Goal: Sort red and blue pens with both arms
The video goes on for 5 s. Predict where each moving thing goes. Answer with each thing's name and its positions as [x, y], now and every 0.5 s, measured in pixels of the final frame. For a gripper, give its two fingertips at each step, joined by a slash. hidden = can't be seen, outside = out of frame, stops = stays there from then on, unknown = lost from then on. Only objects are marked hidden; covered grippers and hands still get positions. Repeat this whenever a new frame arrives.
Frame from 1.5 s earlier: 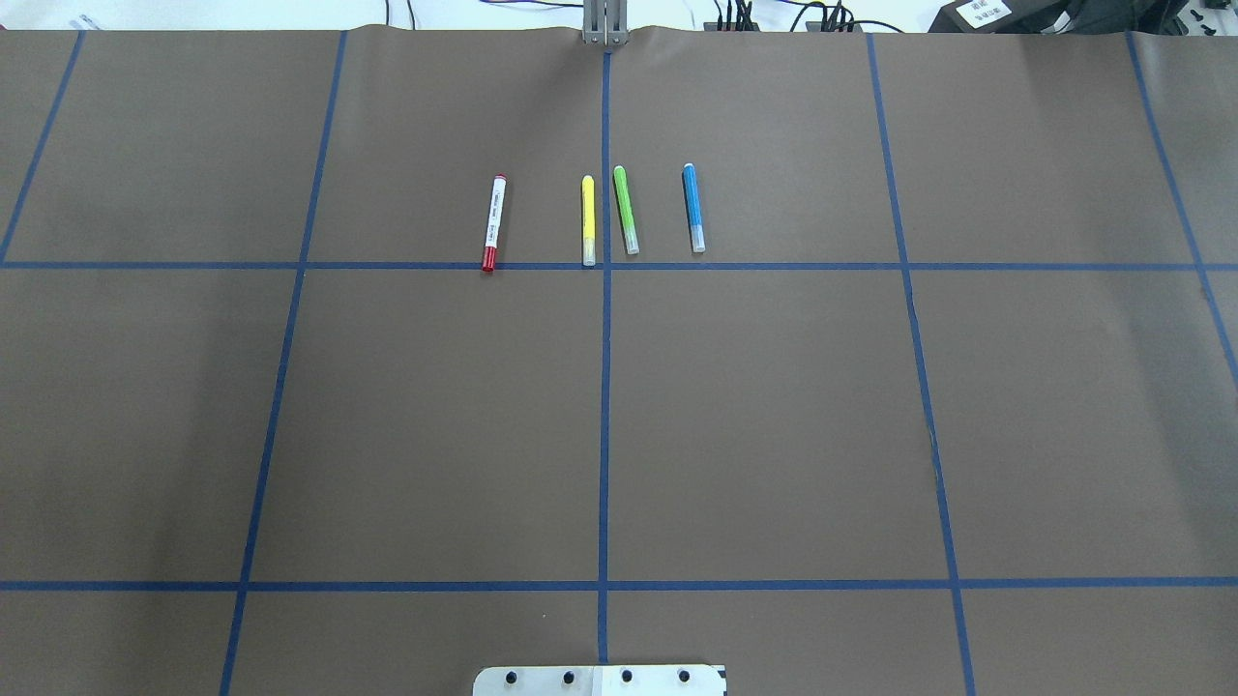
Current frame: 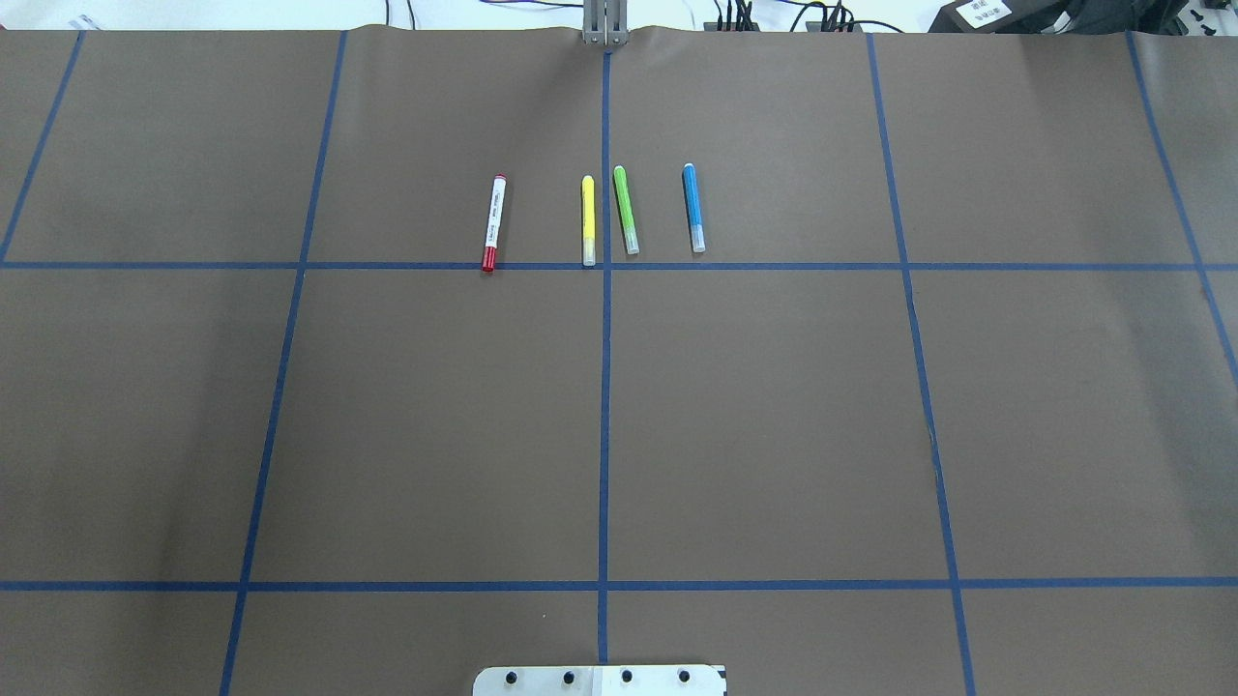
robot's left gripper: outside outside outside outside outside/[34, 222] [132, 148]/[200, 170] [271, 138]/[336, 158] [347, 168]/[409, 189] [425, 190]/[485, 203] [441, 198]/[500, 210] [453, 214]/[511, 225]
robot's right gripper: outside outside outside outside [1177, 182]/outside [1176, 199]/outside [1124, 189]/[1192, 171] [1023, 190]/[1086, 165] [974, 202]/[1038, 181] [957, 204]/[1022, 187] [945, 205]/[1010, 191]

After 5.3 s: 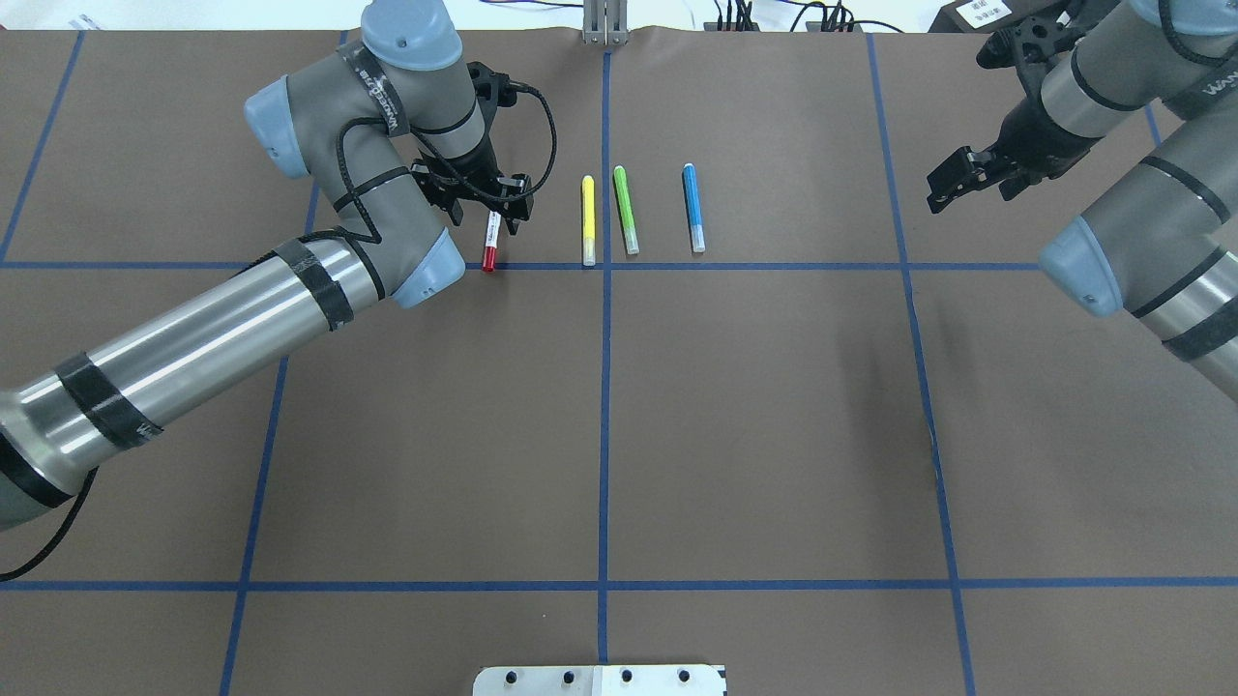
red and white marker: [495, 224] [495, 224] [493, 223] [492, 214] [453, 172] [354, 141] [236, 142] [115, 151] [0, 159] hidden hidden
robot's left gripper: [462, 222]/[514, 230] [479, 238]/[521, 243] [478, 244]/[517, 249] [492, 247]/[503, 248] [467, 196]/[479, 194] [365, 166]/[380, 162] [228, 147]/[242, 142] [67, 150]/[83, 145] outside/[11, 163] outside outside
robot's right gripper: [933, 207]/[999, 195] [918, 204]/[985, 195] [908, 200]/[975, 193] [901, 198]/[969, 191] [868, 178]/[935, 172] [803, 166]/[869, 161] [741, 171]/[808, 166] [697, 180]/[762, 176] [674, 200]/[735, 197] [673, 214]/[727, 211] [676, 222]/[722, 220]

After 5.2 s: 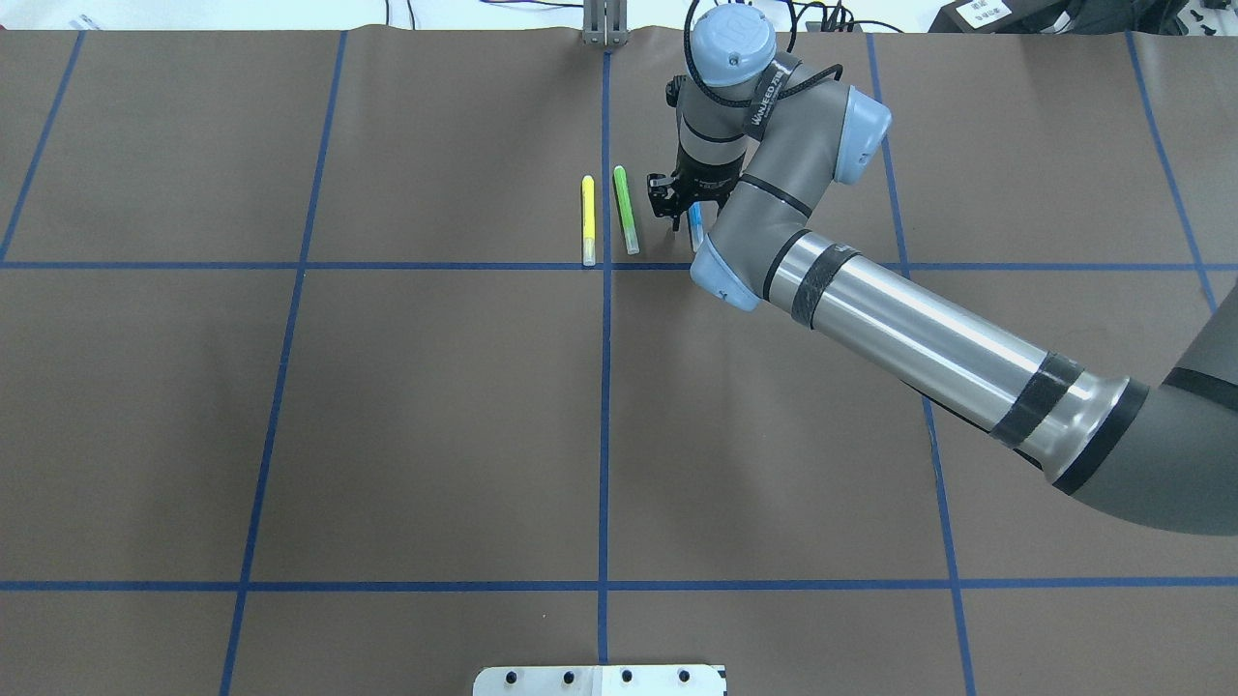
blue pen: [693, 209] [693, 209] [697, 208] [701, 201] [705, 186] [708, 176] hidden hidden [956, 130] [991, 137] [1041, 168]
robot's right gripper: [677, 224]/[720, 222] [679, 229]/[718, 227] [684, 231]/[714, 229] [694, 229]/[706, 228] [691, 204]/[703, 203] [719, 184]/[731, 183] [777, 170]/[790, 168] [817, 172]/[831, 169] [895, 169]/[908, 164] [1003, 169]/[1016, 162] [1071, 201]/[1084, 192]

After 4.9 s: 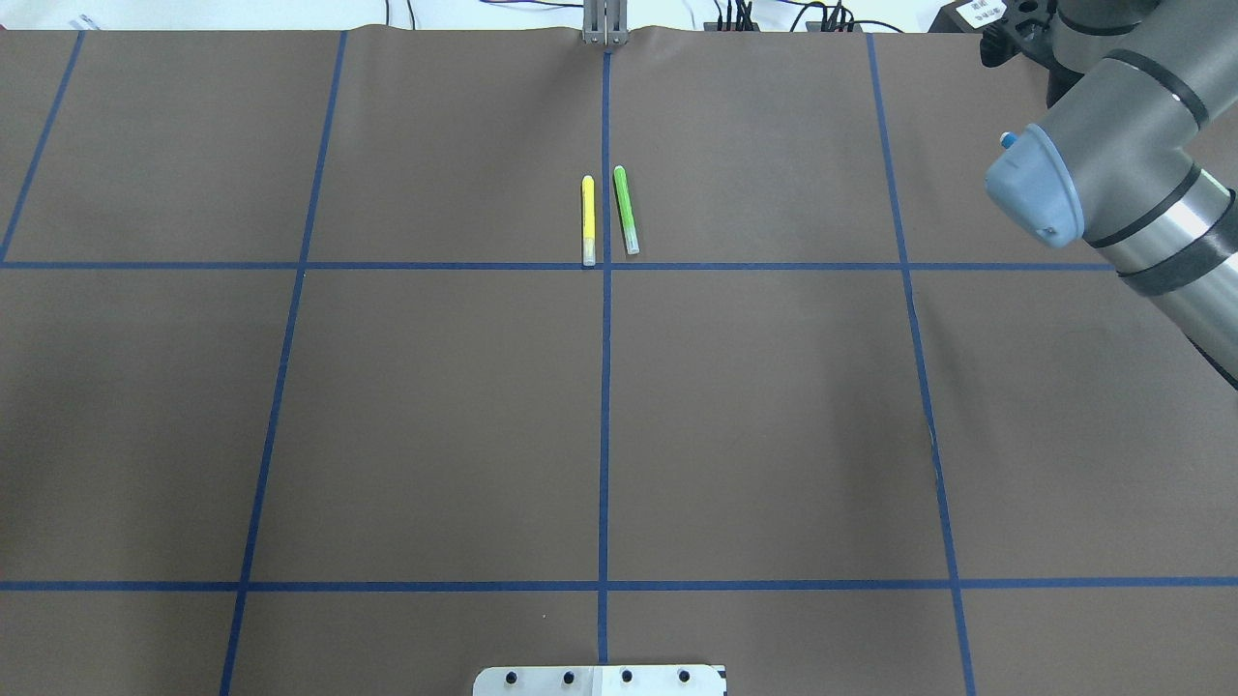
blue pen: [1039, 166] [1055, 177] [1060, 182] [1062, 182] [1068, 183] [1105, 193] hidden hidden hidden hidden hidden
robot's right gripper: [1064, 197]/[1078, 188] [1089, 214]/[1103, 205] [1091, 218]/[1105, 209] [1091, 217]/[1105, 208] [1095, 216]/[1109, 208] [1138, 232]/[1152, 224] [1228, 272]/outside outside outside outside outside

